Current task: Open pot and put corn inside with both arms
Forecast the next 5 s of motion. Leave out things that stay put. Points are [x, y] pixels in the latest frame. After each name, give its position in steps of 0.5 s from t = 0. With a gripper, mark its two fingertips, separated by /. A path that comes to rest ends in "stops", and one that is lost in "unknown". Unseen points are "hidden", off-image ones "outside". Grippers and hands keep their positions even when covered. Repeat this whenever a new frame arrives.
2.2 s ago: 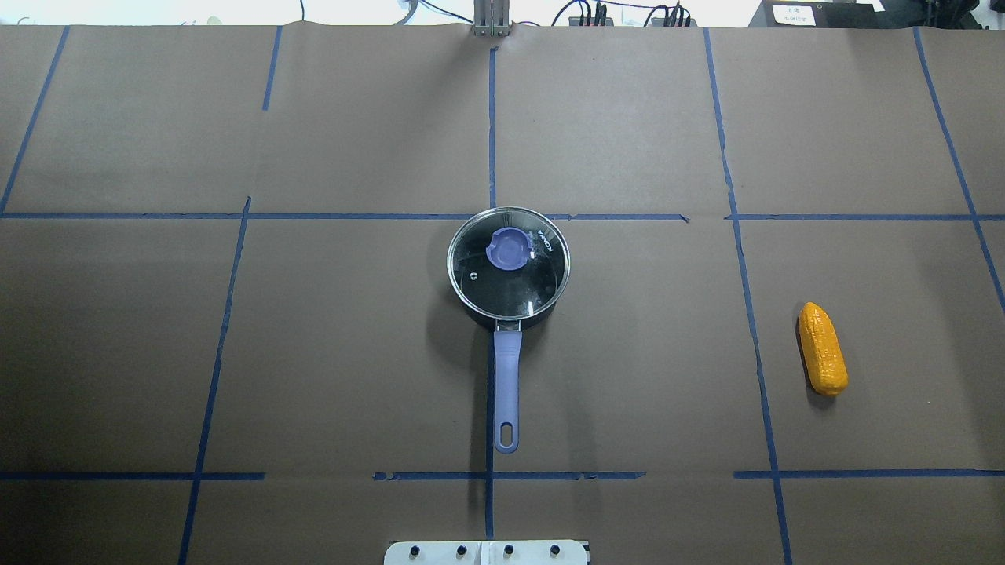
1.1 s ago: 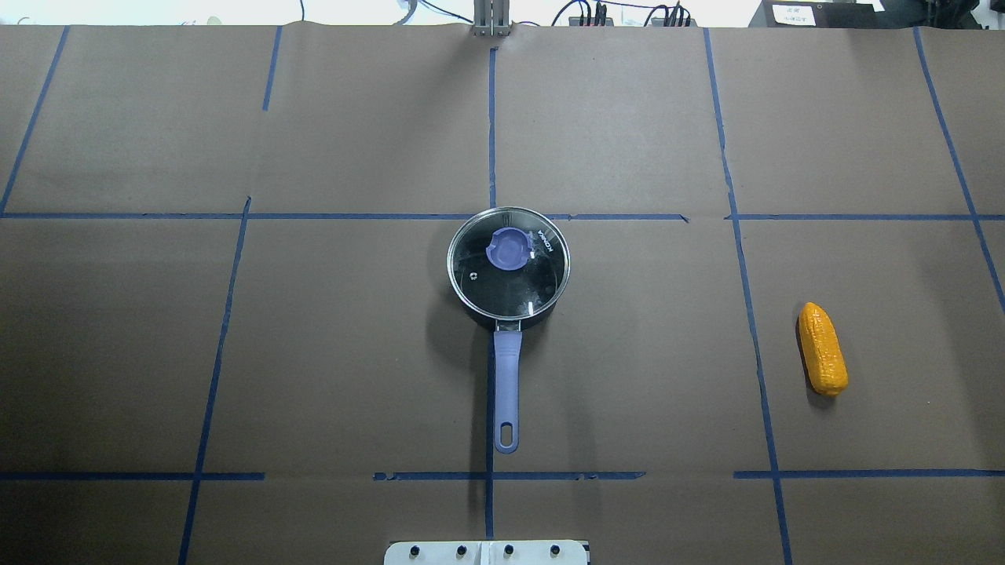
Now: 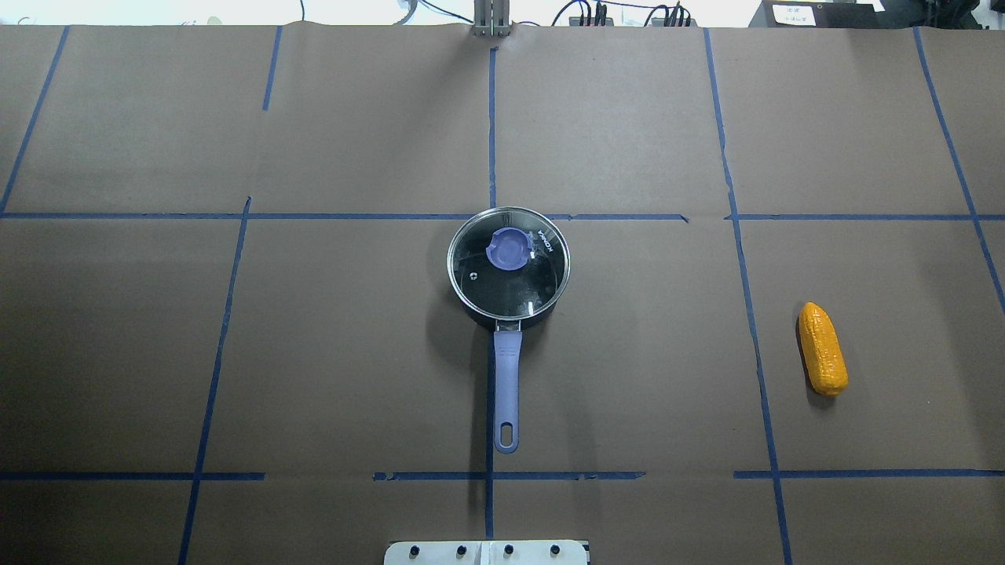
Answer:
glass lid with blue knob: [509, 262] [509, 262] [509, 262] [509, 262] [509, 262] [509, 262] [509, 262] [509, 262] [506, 255] [441, 248] [364, 250]
robot's left gripper: outside/[40, 185] [170, 226]/[246, 215] [335, 229]/[409, 216] [439, 234]/[508, 218] [473, 240]/[539, 225] [479, 251]/[542, 236] [479, 261]/[541, 248] [484, 265]/[534, 254] [486, 253]/[531, 243] [425, 243]/[471, 234] [333, 246]/[379, 240]

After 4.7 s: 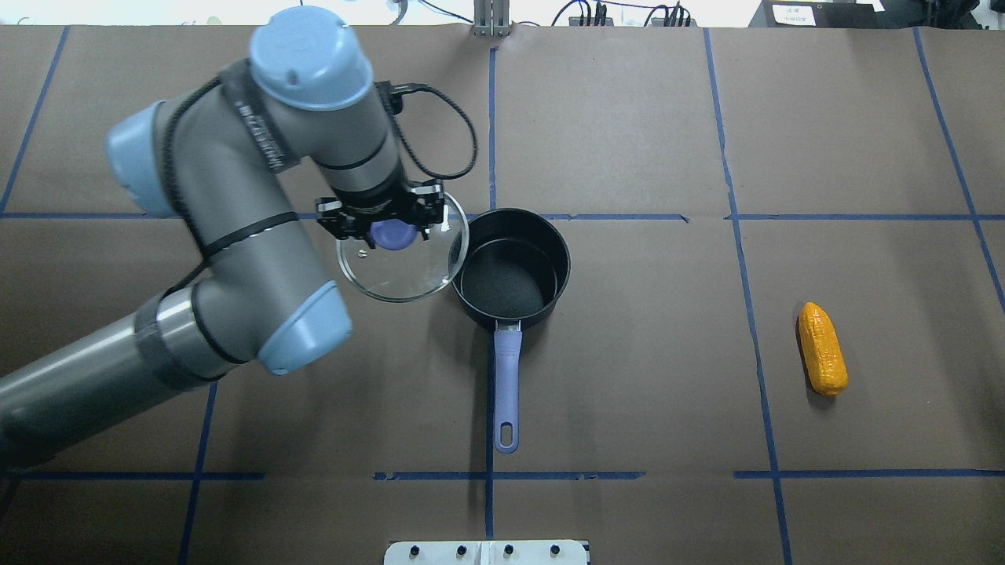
glass lid with blue knob: [402, 245] [344, 256] [322, 275] [313, 288] [315, 296] stops
yellow corn cob: [821, 348] [821, 348] [821, 348] [821, 348] [821, 348] [821, 348] [821, 348] [821, 348] [820, 348] [817, 335] [788, 294]
robot's left gripper: [379, 243]/[425, 235] [315, 253]/[361, 248] [293, 273]/[337, 268] [288, 294]/[330, 290] [289, 301]/[331, 298] [279, 294]/[339, 289] [267, 272]/[329, 263] [258, 261]/[321, 251] [255, 259]/[319, 248] [247, 251]/[313, 241] [159, 211]/[228, 212]
robot's right gripper: outside outside [913, 228]/[972, 242] [865, 251]/[925, 264] [862, 256]/[922, 269] [848, 276]/[908, 287] [802, 316]/[861, 324] [792, 342]/[850, 347] [796, 347]/[846, 352] [804, 342]/[828, 345] [757, 274]/[782, 278]

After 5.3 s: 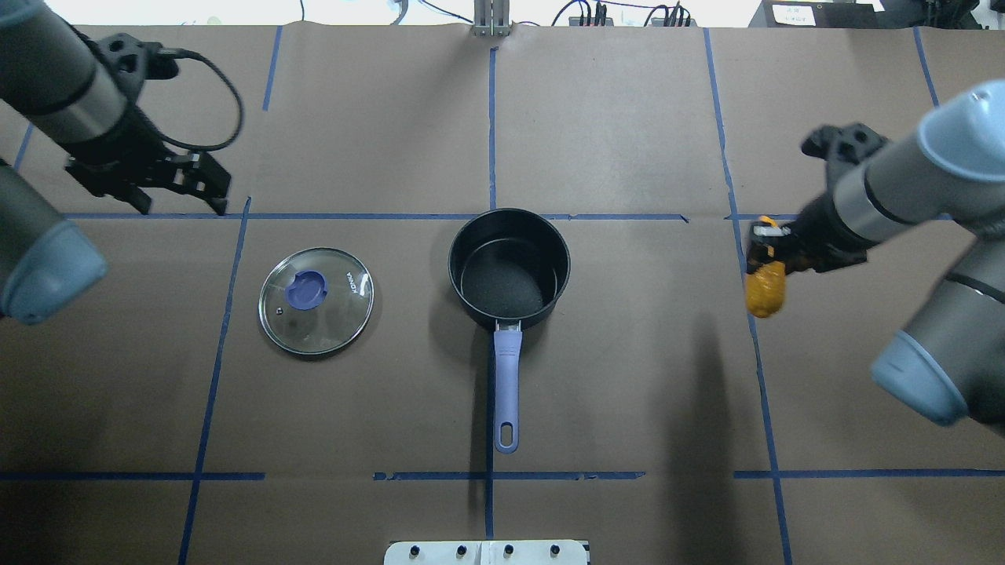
yellow corn cob: [765, 268] [622, 224] [546, 243] [515, 262] [521, 271] [528, 279] stops
robot's left gripper: [88, 196]/[159, 203] outside/[21, 190] outside outside outside outside outside outside outside stops
robot's right gripper: [695, 235]/[722, 239] [568, 217]/[595, 223] [510, 241]/[536, 246] [496, 245]/[534, 252] [483, 238]/[546, 251] [541, 210]/[605, 221] [740, 167]/[805, 165] [956, 155]/outside outside outside outside

